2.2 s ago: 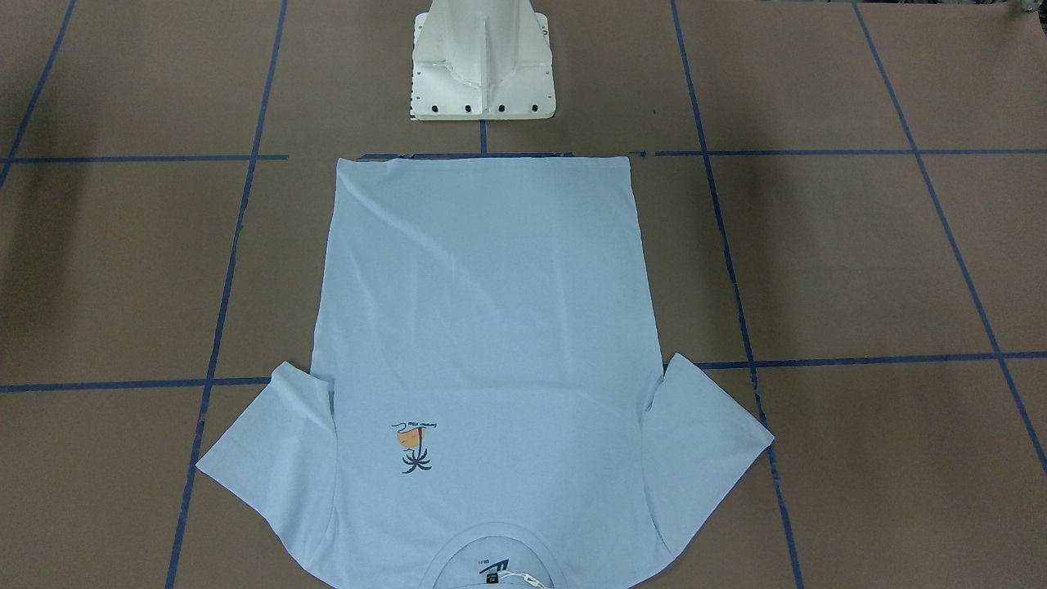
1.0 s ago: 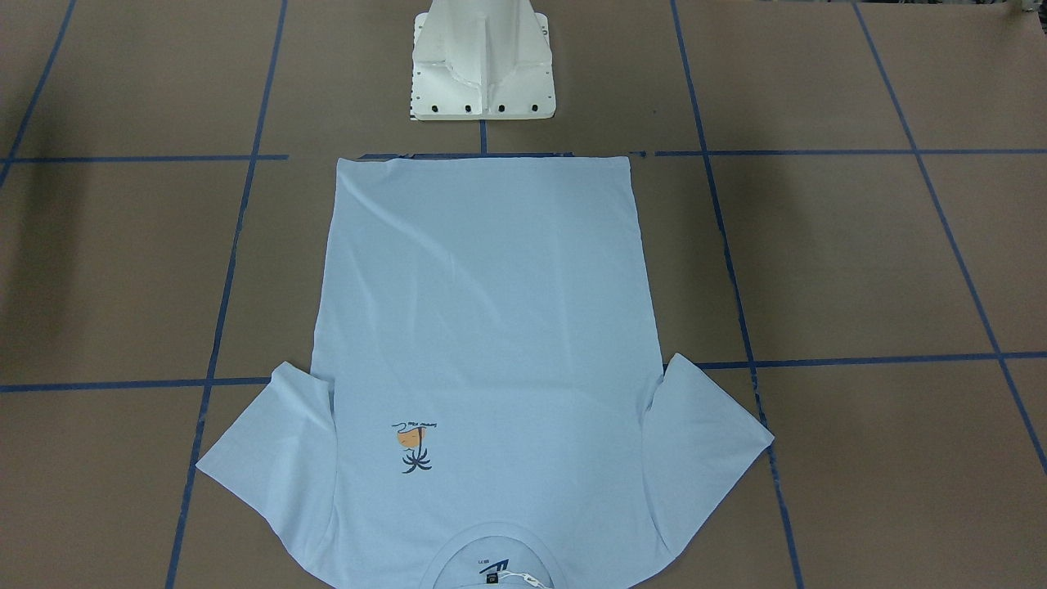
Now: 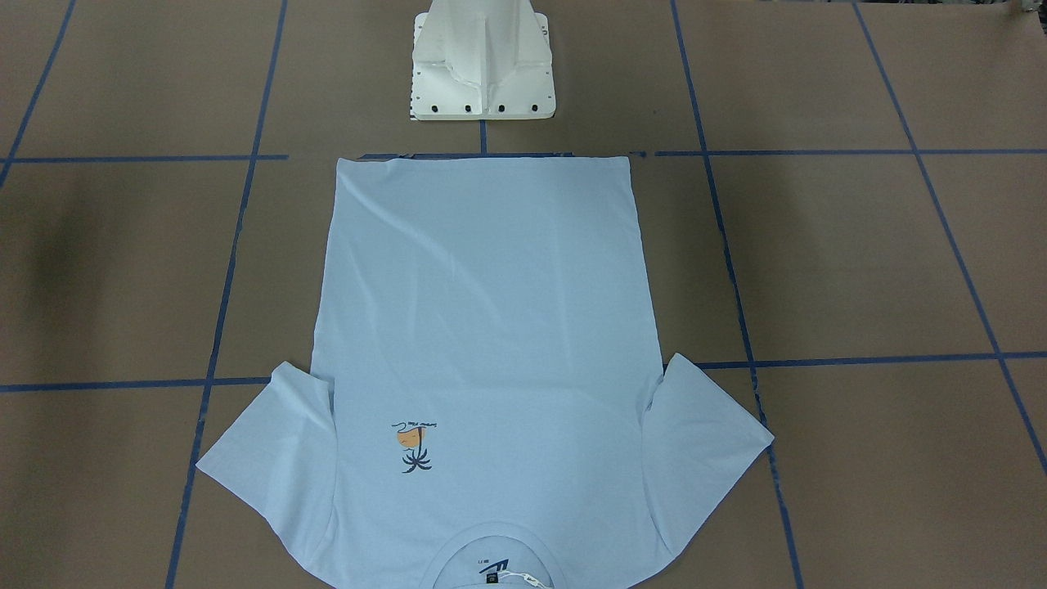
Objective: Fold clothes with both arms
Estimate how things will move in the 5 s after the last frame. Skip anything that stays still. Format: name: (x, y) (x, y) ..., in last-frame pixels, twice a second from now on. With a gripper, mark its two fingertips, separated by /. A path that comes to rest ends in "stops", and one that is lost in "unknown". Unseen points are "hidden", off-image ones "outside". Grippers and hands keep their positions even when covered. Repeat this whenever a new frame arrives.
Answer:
robot's right gripper: outside (41, 449)/outside (177, 464)/(128, 469) (210, 468)/(170, 471) (222, 465)/(183, 468) (220, 465)/(185, 467) (220, 465)/(185, 467) (209, 467)/(203, 467) (237, 467)/(236, 467) (333, 453)/(333, 453) (392, 442)/(392, 442)

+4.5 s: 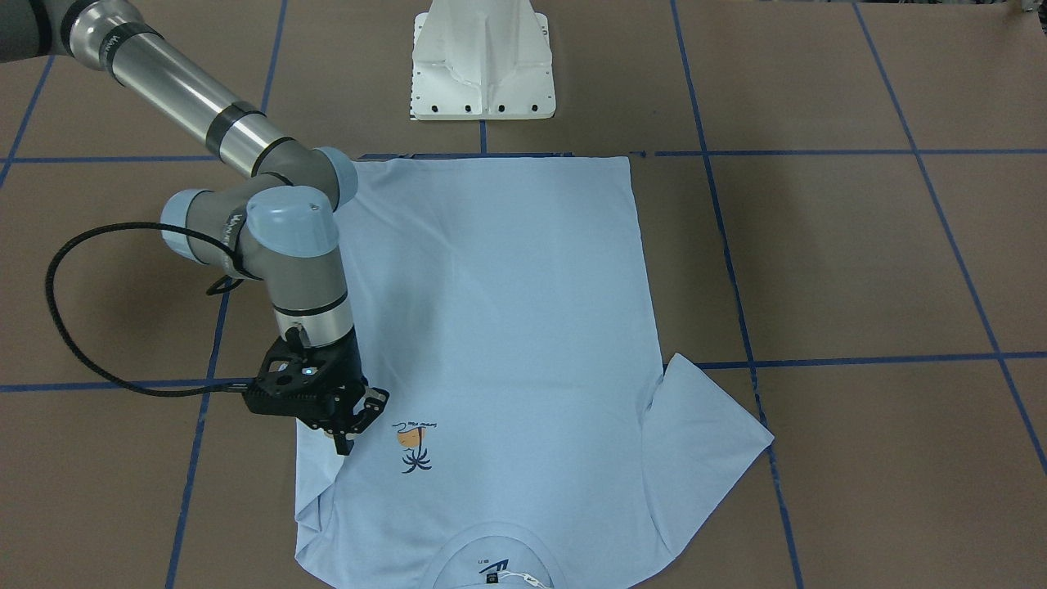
robot's left gripper: outside outside outside outside (1029, 384)/(947, 352) (904, 421)/(840, 404) (825, 439)/(793, 437) (809, 445)/(778, 443) (788, 442)/(758, 441) (782, 441)/(753, 440) (777, 438)/(749, 437)
robot's right gripper: (341, 452)/(341, 452) (394, 442)/(394, 442) (408, 439)/(395, 438) (402, 464)/(334, 466) (202, 501)/(113, 520) (79, 488)/outside (69, 479)/outside stops

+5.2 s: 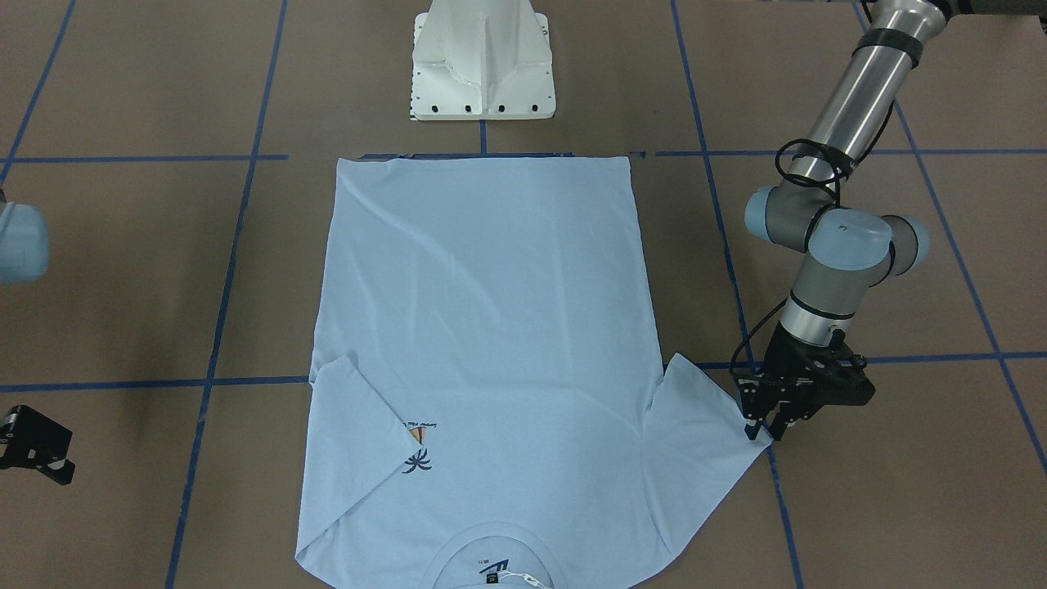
robot's left gripper: (773, 438)/(749, 437) (758, 438)/(756, 438) (718, 445)/(717, 445) (638, 431)/(637, 431) (598, 428)/(597, 428) (588, 426)/(586, 426) (594, 418)/(564, 416) (629, 354)/(567, 341) (650, 265)/(594, 250) (649, 185)/(603, 176) (637, 160)/(605, 159)
robot's right gripper: (68, 477)/outside (68, 477)/outside (68, 477)/outside (67, 477)/outside (67, 478)/outside (68, 476)/outside (111, 458)/(27, 476) (229, 358)/(161, 363) (331, 239)/(279, 240) (358, 164)/(321, 163) (361, 147)/(324, 146)

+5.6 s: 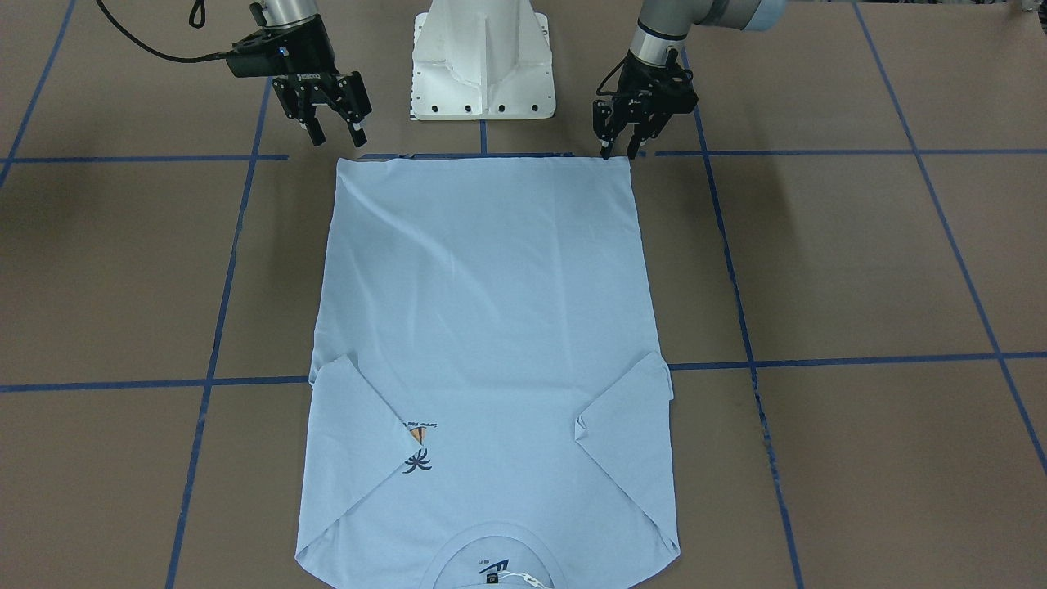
robot's left gripper: (628, 159)/(604, 159) (625, 161)/(601, 162) (615, 163)/(610, 163) (603, 161)/(602, 161) (589, 153)/(588, 153) stops
robot's right gripper: (361, 147)/(323, 146) (362, 147)/(323, 146) (363, 147)/(324, 146) (364, 149)/(327, 147) (354, 161)/(330, 155) (352, 164)/(328, 158) (353, 166)/(328, 160) (357, 167)/(335, 161) (356, 168)/(335, 163) (350, 169)/(339, 166) (347, 171)/(338, 169)

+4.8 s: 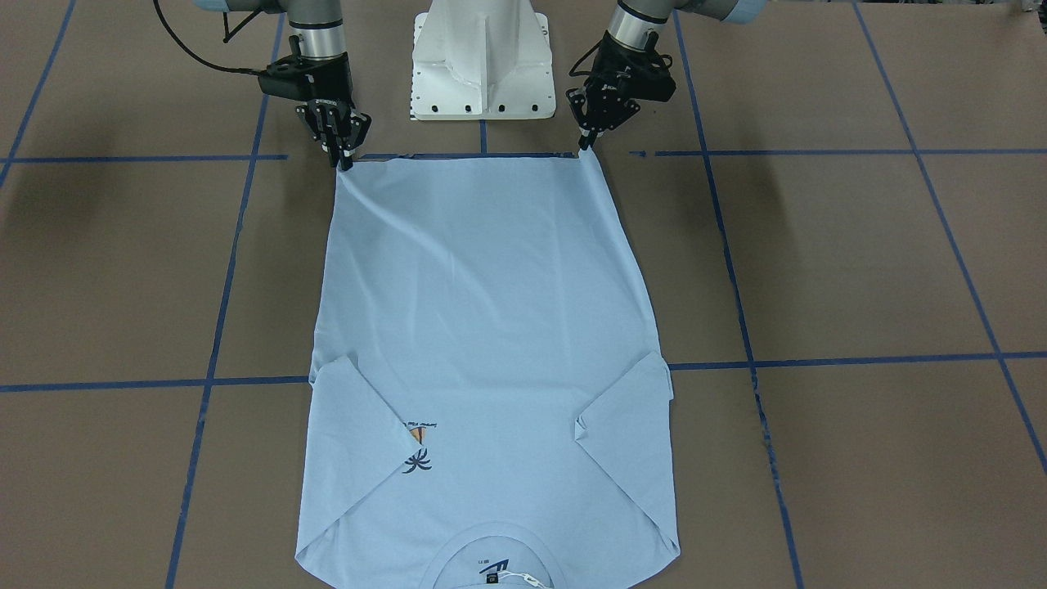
light blue T-shirt: (486, 389) (483, 352) (480, 314) (480, 315) (480, 325) (481, 336) (484, 351) stops
robot's left gripper: (583, 150)/(583, 150) (582, 145)/(582, 145) (582, 78)/(582, 78) (601, 27)/(601, 27) (631, 95)/(631, 95) (651, 193)/(651, 193) (670, 297)/(670, 297) (666, 370)/(666, 370) (659, 398)/(659, 398) (662, 394)/(652, 394) (660, 324)/(605, 314)
robot's right gripper: (349, 171)/(337, 168) (340, 170)/(339, 170) (331, 102)/(330, 102) (316, 45)/(315, 45) (308, 102)/(307, 102) (280, 202)/(279, 201) (283, 315)/(282, 314) (304, 384)/(303, 384) (299, 403)/(298, 402) (311, 404)/(296, 399) (350, 399)/(287, 387)

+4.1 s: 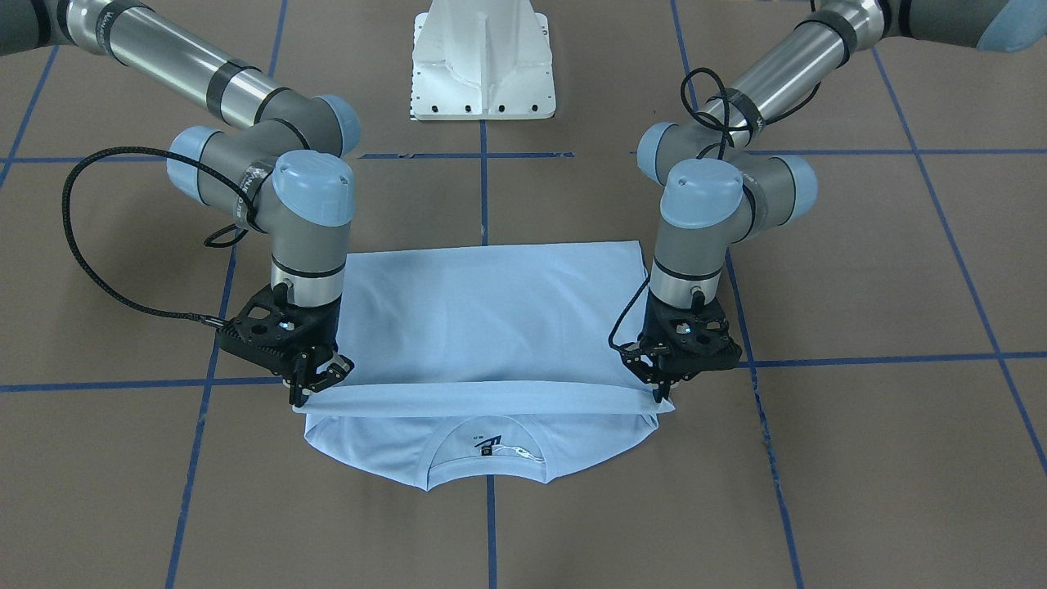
robot's left gripper: (659, 399)/(659, 399) (663, 384)/(645, 383) (650, 307)/(590, 295) (639, 287)/(585, 278) (673, 277)/(621, 273) (657, 269)/(619, 265) (644, 264)/(619, 261) (645, 258)/(622, 256) (643, 255)/(622, 253) (636, 251)/(619, 249) (631, 251)/(627, 250)
robot's right gripper: (300, 403)/(299, 402) (323, 405)/(292, 395) (351, 398)/(285, 387) (352, 394)/(284, 386) (348, 391)/(280, 383) stops

